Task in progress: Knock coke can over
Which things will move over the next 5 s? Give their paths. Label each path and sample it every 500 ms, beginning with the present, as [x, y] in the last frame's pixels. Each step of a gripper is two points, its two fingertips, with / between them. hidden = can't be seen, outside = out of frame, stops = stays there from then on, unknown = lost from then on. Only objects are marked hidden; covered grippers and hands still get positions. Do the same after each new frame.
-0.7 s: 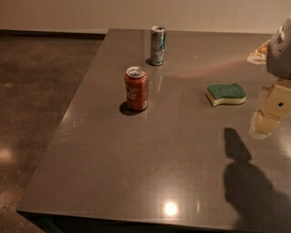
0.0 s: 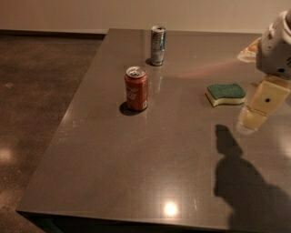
red coke can: [136, 89] [136, 89] [136, 89] [136, 89] [136, 89] [136, 89] [136, 89] [136, 89] [141, 87] [153, 84] [170, 85]
robot gripper: [244, 131]/[239, 57] [212, 125]/[215, 57] [180, 120]/[193, 59] [152, 116]/[173, 62] [134, 111]/[157, 64] [124, 108]/[148, 64] [120, 103]/[142, 68] [123, 95]/[138, 76] [131, 90]/[142, 76] [144, 86]/[153, 72] [160, 89]/[168, 73]

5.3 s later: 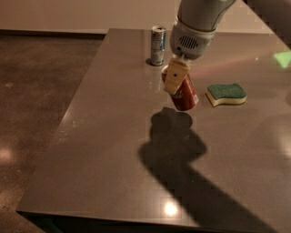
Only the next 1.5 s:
red coke can: [180, 88] [185, 94] [188, 98] [191, 100]
robot gripper: [170, 91]/[176, 76] [176, 98]/[181, 82] [178, 103]/[183, 87] [180, 106]/[184, 90]

